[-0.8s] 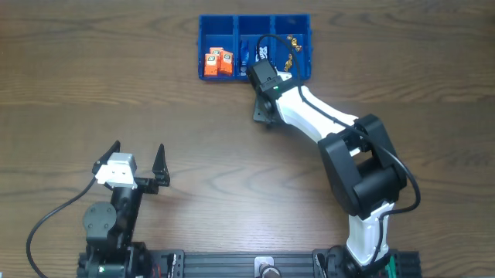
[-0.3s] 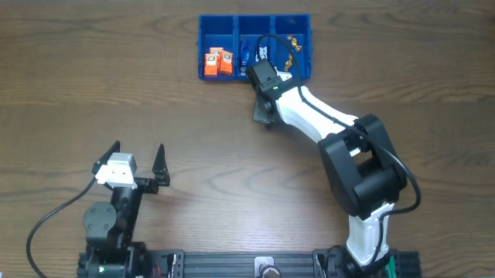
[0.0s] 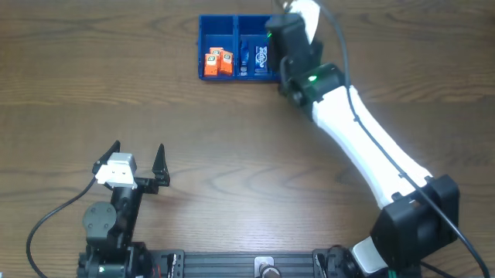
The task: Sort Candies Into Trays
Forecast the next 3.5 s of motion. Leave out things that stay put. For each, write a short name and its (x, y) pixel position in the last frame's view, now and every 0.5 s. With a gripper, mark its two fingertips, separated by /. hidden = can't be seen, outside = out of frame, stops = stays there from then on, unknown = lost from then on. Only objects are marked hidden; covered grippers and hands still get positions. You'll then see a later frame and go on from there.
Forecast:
robot's right gripper: (289, 35)/(296, 36) (290, 49)/(296, 49) (275, 48)/(311, 49) (373, 80)/(422, 93) (362, 126)/(407, 132) (334, 143)/(374, 139) (343, 140)/(384, 140) (344, 141)/(386, 140)

